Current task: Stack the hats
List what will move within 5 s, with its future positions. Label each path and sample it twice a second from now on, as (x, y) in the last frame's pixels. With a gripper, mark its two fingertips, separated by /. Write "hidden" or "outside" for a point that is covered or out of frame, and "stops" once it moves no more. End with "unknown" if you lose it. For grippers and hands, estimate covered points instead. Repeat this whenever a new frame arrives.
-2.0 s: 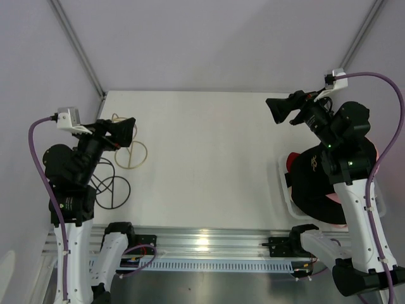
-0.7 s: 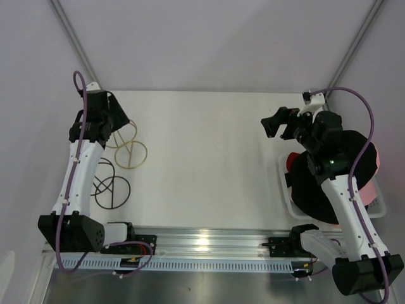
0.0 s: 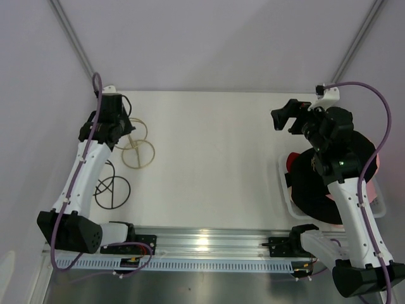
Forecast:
gold wire hat stand: (133, 143) (174, 166) (204, 174) (209, 171) (209, 171) (209, 171) (209, 171) (209, 171) hidden hidden hidden
black baseball cap with gold logo: (334, 160) (334, 160) (334, 160) (334, 160) (331, 160) (341, 153) (285, 136) (219, 150) (213, 164) (209, 173) (210, 171)
robot's left gripper: (126, 126)/(126, 126) (168, 150)/(168, 150) (204, 159)/(204, 159) (192, 147)/(211, 154) (181, 144)/(201, 152) (174, 144)/(194, 152) (157, 142)/(181, 143) (131, 147)/(154, 143) (134, 151)/(157, 147) (143, 152)/(165, 149) (168, 152)/(188, 158)
robot's right gripper: (273, 111)/(296, 112) (303, 114)/(330, 122) (344, 124)/(374, 141) (336, 137)/(363, 149) (348, 149)/(354, 152) (356, 132)/(357, 132) (281, 102)/(282, 102) (216, 124)/(216, 124) (214, 139)/(214, 138) (208, 144)/(222, 137) (243, 121)/(269, 115)

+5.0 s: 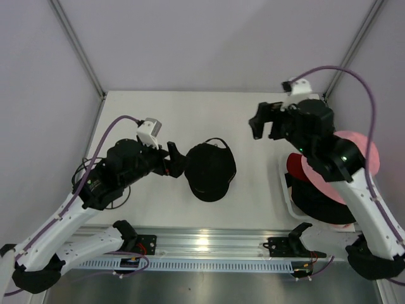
black baseball cap with gold logo: (210, 170) (210, 170) (211, 169) (219, 151) (227, 127) (229, 123) stops
robot's left gripper: (169, 152)/(190, 159) (182, 155)/(202, 165) (196, 155)/(219, 164) (207, 140)/(230, 145) (218, 114)/(240, 115) (216, 102)/(239, 103) (117, 144)/(139, 132) (87, 173)/(102, 151) (81, 186)/(93, 171) (95, 173)/(106, 163) (97, 165)/(112, 153)
robot's right gripper: (251, 120)/(277, 116) (315, 133)/(346, 141) (297, 136)/(326, 142) (294, 135)/(323, 141) (291, 138)/(318, 144) (283, 141)/(309, 145) (281, 148)/(306, 152) (274, 148)/(298, 151) (274, 149)/(297, 153) (273, 149)/(297, 153) (269, 149)/(292, 153)

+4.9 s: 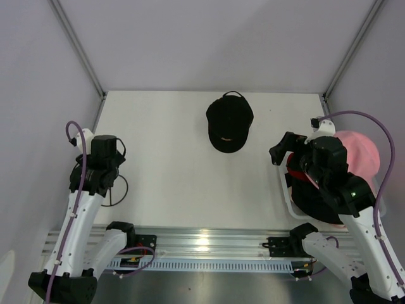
black wire hat stand: (99, 180) (100, 177) (101, 176) (104, 180) (132, 177) (155, 175) (178, 173) (190, 172) stops
pink bucket hat: (343, 167) (343, 167) (343, 167) (343, 167) (343, 167) (343, 167) (343, 167) (336, 160) (304, 123) (221, 136) (193, 150)
robot's left gripper: (99, 167)/(113, 156) (105, 158)/(108, 155) (109, 153)/(111, 152) (112, 169)/(117, 165) (139, 165)/(139, 165) (199, 173)/(199, 173) (207, 175)/(215, 179) (212, 165)/(230, 175) (177, 141)/(201, 148) (124, 147)/(147, 140) (124, 154)/(146, 147)
robot's right gripper: (271, 149)/(294, 153) (268, 147)/(292, 151) (290, 136)/(316, 144) (290, 139)/(316, 146) (312, 134)/(340, 145) (349, 140)/(377, 159) (323, 141)/(346, 150) (336, 148)/(337, 148) (320, 106)/(320, 106) (220, 116)/(220, 116) (197, 137)/(197, 137)

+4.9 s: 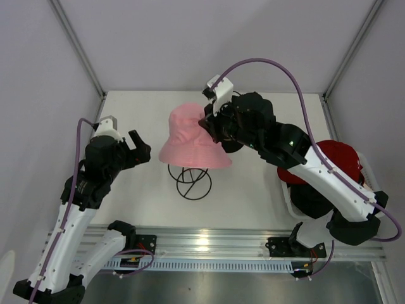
pink bucket hat: (194, 138) (192, 179) (197, 186) (196, 184) (196, 184) (196, 184) (195, 184) (194, 184) (193, 184) (192, 184) (180, 185)
robot's left gripper: (126, 153)/(148, 147) (125, 156)/(147, 149) (136, 169)/(155, 160) (145, 179)/(159, 166) (152, 184)/(164, 171) (140, 159)/(152, 156) (165, 172)/(175, 173) (165, 178)/(175, 179) (157, 179)/(171, 177) (140, 163)/(160, 160) (145, 160)/(164, 159)
robot's right gripper: (200, 121)/(200, 121) (198, 173)/(198, 173) (198, 193)/(202, 184) (227, 159)/(246, 154) (229, 174)/(246, 179) (216, 156)/(237, 158) (211, 158)/(231, 158) (217, 164)/(237, 165) (219, 167)/(240, 168) (220, 161)/(230, 160) (197, 169)/(206, 168)

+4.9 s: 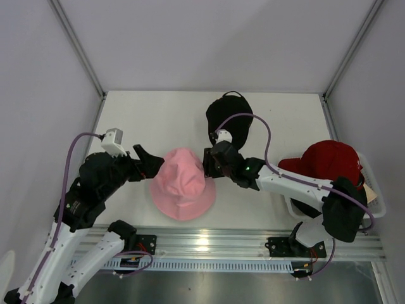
pink bucket hat: (183, 185) (155, 186) (146, 185) (138, 185) (134, 184) stops
red baseball cap: (323, 167) (323, 167) (323, 167) (323, 167) (323, 167) (323, 167) (323, 166) (312, 154) (281, 131) (249, 123) (229, 122)
robot's left gripper: (144, 161)/(163, 159) (136, 161)/(156, 158) (122, 159)/(144, 154) (137, 145)/(156, 145) (168, 147)/(186, 152) (173, 143)/(192, 148) (183, 143)/(202, 148) (182, 142)/(201, 148) (181, 139)/(201, 145) (166, 129)/(188, 134) (158, 123)/(182, 126)
robot's right gripper: (201, 169)/(210, 168) (171, 168)/(180, 167) (146, 159)/(158, 157) (206, 114)/(232, 112) (330, 126)/(359, 142) (316, 133)/(344, 144) (328, 143)/(343, 149) (334, 133)/(336, 134) (263, 110)/(264, 109) (248, 97)/(249, 95) (233, 104)/(233, 102)

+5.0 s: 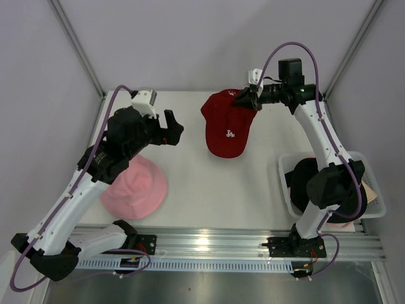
black baseball cap with gold logo: hidden hidden (229, 122) (229, 122) (229, 122) (229, 122) (228, 122) (225, 121) (224, 121) (220, 118) (219, 117)
red baseball cap: (228, 123) (228, 125) (229, 126) (229, 126) (229, 126) (229, 126) (226, 125) (221, 123) (219, 123) (216, 119) (216, 116)
robot's left gripper: (158, 123)/(182, 127) (156, 125)/(180, 127) (160, 126)/(183, 128) (176, 117)/(198, 119) (205, 103)/(225, 103) (216, 111)/(233, 111) (211, 110)/(228, 108) (208, 94)/(226, 94) (210, 96)/(228, 95) (212, 96)/(230, 94) (197, 80)/(216, 76)
robot's right gripper: (232, 103)/(232, 101) (230, 103)/(231, 101) (229, 118)/(229, 99) (232, 99)/(240, 80) (248, 81)/(265, 78) (244, 95)/(254, 96) (244, 111)/(250, 112) (238, 119)/(244, 119) (227, 125)/(231, 126) (216, 121)/(219, 121) (215, 104)/(225, 104)

